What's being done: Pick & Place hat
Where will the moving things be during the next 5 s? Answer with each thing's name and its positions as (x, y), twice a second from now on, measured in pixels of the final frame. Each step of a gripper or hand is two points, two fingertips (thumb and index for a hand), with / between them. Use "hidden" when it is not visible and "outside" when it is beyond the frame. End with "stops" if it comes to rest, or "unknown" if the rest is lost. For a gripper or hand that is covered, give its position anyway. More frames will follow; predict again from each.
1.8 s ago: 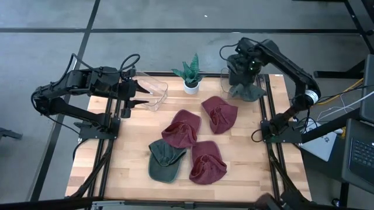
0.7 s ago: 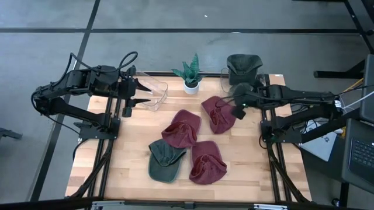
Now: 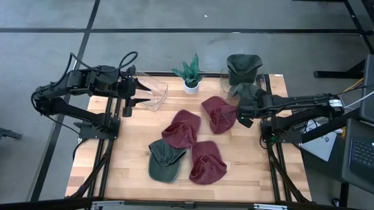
robot's left gripper: (151, 91)/(150, 100) (151, 91)/(150, 99) (151, 91)/(150, 100) (151, 91)/(150, 100) (151, 91)/(150, 100) (147, 90)/(147, 99) (138, 88)/(137, 97) (124, 87)/(124, 96) stops
robot's right gripper: (247, 109)/(250, 104) (249, 105)/(252, 100) (251, 100)/(255, 95) (251, 95)/(253, 92) (249, 75)/(249, 75) (251, 92)/(251, 92) (249, 106)/(251, 102) (244, 106)/(247, 102) (245, 99)/(248, 95) (248, 93)/(248, 93) (241, 97)/(242, 96)

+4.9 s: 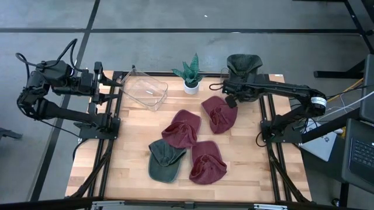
dark green cap: (247, 92) (246, 92) (246, 92) (245, 89) (244, 81) (247, 75) (247, 75) (244, 74) stops
human hand: outside outside outside outside outside outside (273, 205)/(281, 201) (263, 197)/(272, 192) (262, 192)/(273, 191) (262, 193)/(273, 193) outside
robot's right gripper: (243, 96)/(243, 96) (238, 98)/(242, 96) (240, 99)/(245, 95) (244, 92)/(245, 92) (248, 71)/(248, 70) (258, 66)/(258, 66) (251, 63)/(251, 63) (241, 57)/(241, 56) (243, 55)/(244, 51) (242, 60)/(242, 54) (249, 48)/(251, 42)

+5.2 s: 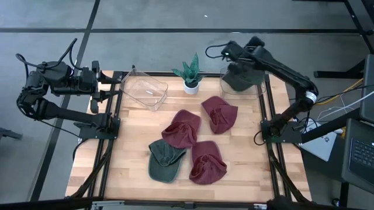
robot's left gripper: (123, 83)/(123, 92) (125, 90)/(124, 97) (126, 103)/(125, 108) (132, 102)/(133, 105) (142, 129)/(142, 135) (153, 141)/(157, 147) (149, 151)/(154, 155) (148, 150)/(155, 152) (149, 150)/(155, 152) stops
robot's right gripper: (243, 55)/(248, 49) (215, 92)/(217, 87) (211, 103)/(214, 98) (211, 122)/(214, 116) (210, 130)/(214, 124) (210, 135)/(213, 128) (207, 138)/(210, 132) (203, 136)/(206, 129) stops

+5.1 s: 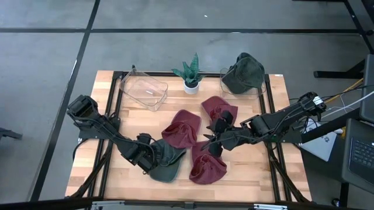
dark green cap: (165, 160) (168, 166) (169, 168) (174, 152) (179, 152) (179, 153) (179, 153) (185, 150) (203, 133) (224, 113) (236, 91)
robot's left gripper: (151, 149)/(155, 149) (162, 155)/(162, 155) (163, 156)/(163, 156) (167, 142)/(167, 142) (168, 144)/(168, 144) (168, 144)/(168, 145) (169, 141)/(169, 142) (171, 142)/(171, 145) (172, 137)/(173, 141) (166, 118)/(166, 123) (146, 88)/(147, 92)
robot's right gripper: (204, 135)/(206, 128) (204, 135)/(206, 128) (201, 130)/(205, 123) (196, 134)/(198, 127) (191, 142)/(191, 134) (190, 143)/(190, 133) (188, 143)/(188, 142) (188, 142)/(188, 141) (199, 131)/(200, 130) (226, 107)/(226, 107) (240, 81)/(241, 80)

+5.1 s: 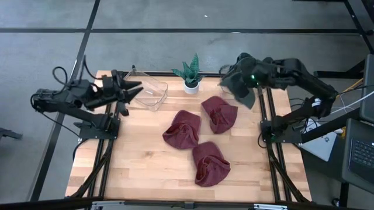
dark green cap: (238, 87) (245, 80) (245, 79) stops
robot's left gripper: (143, 83)/(144, 88) (138, 78)/(139, 82) (138, 75)/(140, 79) (138, 75)/(140, 79) (138, 75)/(140, 79) (139, 76)/(141, 80) (139, 77)/(141, 81) (142, 86)/(143, 90) (143, 99)/(144, 103) (159, 110)/(160, 115) (171, 133)/(171, 138)
robot's right gripper: (243, 76)/(244, 76) (245, 77)/(246, 77) (245, 69)/(245, 68) (244, 66)/(244, 65) (245, 66)/(245, 66) (249, 66)/(251, 63) (251, 65)/(255, 59) (233, 68)/(239, 63) (218, 83)/(223, 77) (221, 98)/(224, 91) (222, 107)/(224, 98)

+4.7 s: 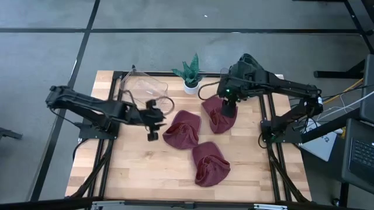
maroon cap: (182, 130) (182, 130) (182, 130) (182, 130) (183, 129) (184, 120) (162, 95) (138, 81) (138, 79) (143, 82) (147, 80)
robot's left gripper: (166, 119)/(166, 124) (171, 138)/(171, 143) (177, 144)/(177, 149) (176, 143)/(176, 147) (178, 144)/(178, 144) (179, 119)/(179, 119) (160, 89)/(160, 89) (132, 65)/(132, 65) (135, 68)/(135, 68) (143, 72)/(143, 72) (152, 67)/(152, 67)
robot's right gripper: (222, 103)/(224, 95) (222, 109)/(224, 100) (224, 112)/(225, 103) (224, 113)/(225, 104) (223, 115)/(224, 106) (222, 112)/(224, 104) (218, 110)/(219, 101) (213, 95)/(216, 87) (212, 87)/(217, 80) stops

